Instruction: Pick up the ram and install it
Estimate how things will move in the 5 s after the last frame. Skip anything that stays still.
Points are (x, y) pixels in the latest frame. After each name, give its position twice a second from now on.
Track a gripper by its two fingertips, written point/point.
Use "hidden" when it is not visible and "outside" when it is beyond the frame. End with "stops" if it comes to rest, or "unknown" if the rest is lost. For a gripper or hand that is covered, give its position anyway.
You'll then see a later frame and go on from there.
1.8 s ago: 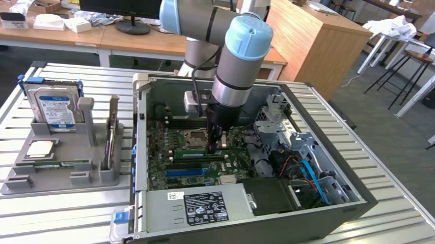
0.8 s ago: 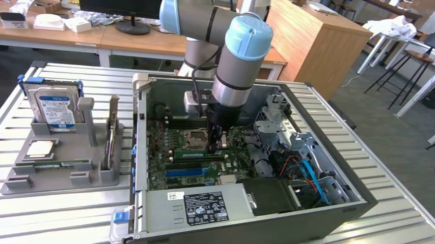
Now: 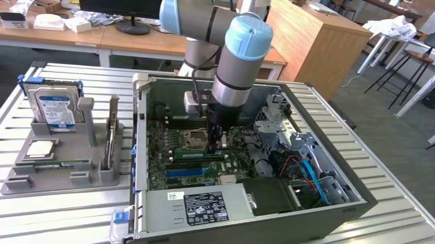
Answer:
gripper: (209, 151)/(209, 152) (209, 152)/(209, 152) (209, 152)/(209, 153) (209, 153)/(209, 153) (209, 153)/(209, 153) (209, 153)/(209, 153) (208, 150)/(210, 156) (208, 149)/(210, 157) (208, 149)/(210, 157) (209, 146)/(211, 154) (210, 141)/(212, 150)

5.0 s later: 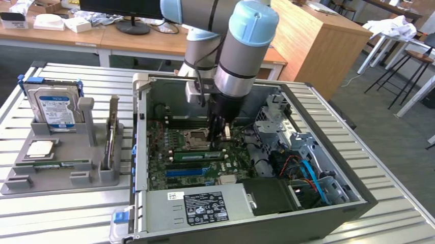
gripper: (210, 141)/(212, 150) (212, 136)/(214, 144) (213, 131)/(215, 139) (214, 127)/(217, 135) (215, 123)/(218, 132) (216, 120)/(219, 128) (217, 117)/(220, 125) (218, 114)/(221, 122) stops

